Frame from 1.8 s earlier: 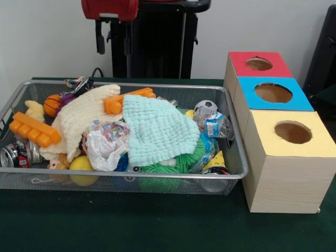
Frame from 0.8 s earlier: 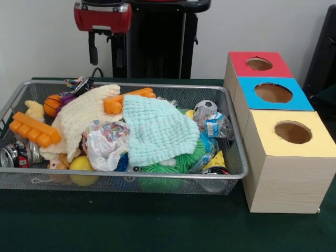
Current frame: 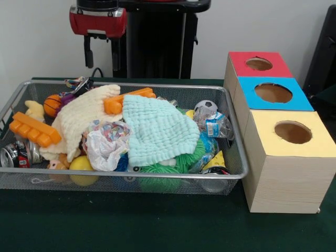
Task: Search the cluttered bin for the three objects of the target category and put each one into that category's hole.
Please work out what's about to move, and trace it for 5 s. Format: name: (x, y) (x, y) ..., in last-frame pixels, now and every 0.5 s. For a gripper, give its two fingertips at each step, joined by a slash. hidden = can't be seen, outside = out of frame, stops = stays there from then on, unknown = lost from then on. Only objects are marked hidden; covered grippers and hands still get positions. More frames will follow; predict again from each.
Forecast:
gripper: (110, 69)/(90, 67) (89, 83)/(68, 80) (63, 89)/(41, 86) (48, 102)/(25, 98) (55, 121)/(33, 117) (64, 125)/(42, 122) (59, 126)/(37, 123) (48, 128)/(24, 124) (49, 139)/(25, 136) (65, 150)/(42, 147) (71, 156)/(49, 154)

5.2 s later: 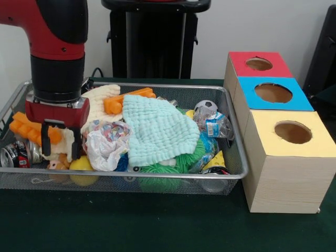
gripper: (69, 158)/(47, 156) (58, 158)/(37, 155) (62, 159)/(41, 156) (61, 163)/(40, 160) (59, 163)/(38, 160) (60, 163)/(39, 160) (59, 162)/(38, 159) (59, 162)/(39, 158) (62, 161)/(41, 158) (66, 162)/(45, 159) (64, 165)/(43, 162)

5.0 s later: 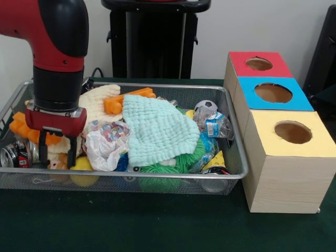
small brown plush monkey: (59, 167) (59, 167) (59, 167) (57, 165) (61, 163) (60, 163) (59, 162) (59, 161) (59, 161) stops
gripper: (64, 165)/(43, 162) (63, 169)/(42, 166) (63, 171)/(42, 168) (61, 174)/(40, 170) (57, 174)/(57, 174) (57, 173)/(57, 173) (60, 172)/(46, 170) (62, 172)/(41, 169) (62, 172)/(41, 169) (64, 167)/(44, 164) (69, 161)/(49, 158)

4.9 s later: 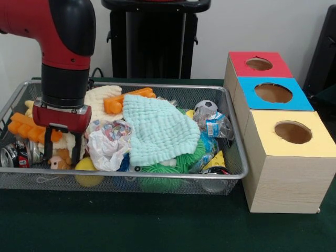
small brown plush monkey: (61, 160) (62, 160) (62, 160) (61, 160) (60, 160) (60, 160) (60, 160) (59, 160) (59, 144) (55, 115) (54, 100)
cream cloth: (82, 121) (82, 121) (82, 121) (81, 121) (81, 121) (80, 121) (80, 121) (80, 120) (79, 112) (76, 109) (76, 105)
long orange toy block: (34, 129) (32, 129) (27, 129) (29, 122) (28, 118) (27, 117) (27, 117) (28, 117) (33, 115) (31, 118) (30, 118)
gripper: (67, 163)/(47, 160) (71, 159)/(51, 156) (74, 158)/(55, 155) (72, 159)/(53, 156) (70, 159)/(51, 157) (70, 161)/(51, 158) (60, 160)/(59, 159) (59, 159)/(59, 159) (58, 147)/(58, 147) (55, 113)/(55, 113) (51, 98)/(51, 98)

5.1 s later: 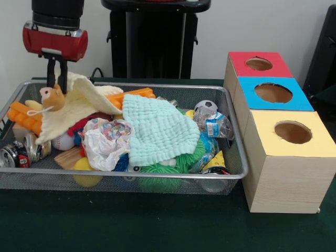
small brown plush monkey: (54, 98) (69, 79) (89, 59) (117, 55) (130, 55) (133, 66) (131, 85) (135, 103) (146, 106) (163, 109) (163, 112)
cream cloth: (76, 104) (89, 92) (105, 80) (121, 80) (134, 80) (134, 88) (135, 96) (140, 104) (142, 106) (144, 107) (140, 107)
gripper: (53, 92)/(53, 92) (67, 75)/(67, 75) (86, 52)/(86, 52) (115, 49)/(115, 49) (127, 49)/(127, 49) (131, 57)/(131, 57) (129, 83)/(129, 83) (132, 98)/(132, 98) (146, 101)/(146, 101) (162, 104)/(160, 103) (170, 104)/(151, 102)

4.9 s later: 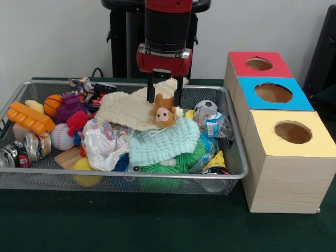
small brown plush monkey: (164, 112) (161, 112) (157, 113) (156, 113) (157, 113) (161, 112) (161, 112) (155, 115) (151, 117) (151, 116) (165, 95)
cream cloth: (141, 107) (139, 109) (137, 110) (136, 110) (137, 110) (138, 109) (138, 109) (136, 111) (135, 112) (136, 112) (141, 109)
gripper: (170, 104)/(151, 102) (161, 104)/(142, 102) (153, 104)/(134, 101) (153, 104)/(135, 101) (155, 104)/(136, 101) (166, 105)/(147, 102) (169, 107)/(150, 104) (159, 115)/(140, 112) (152, 120)/(144, 119) (150, 118)/(149, 118) (165, 94)/(164, 94)

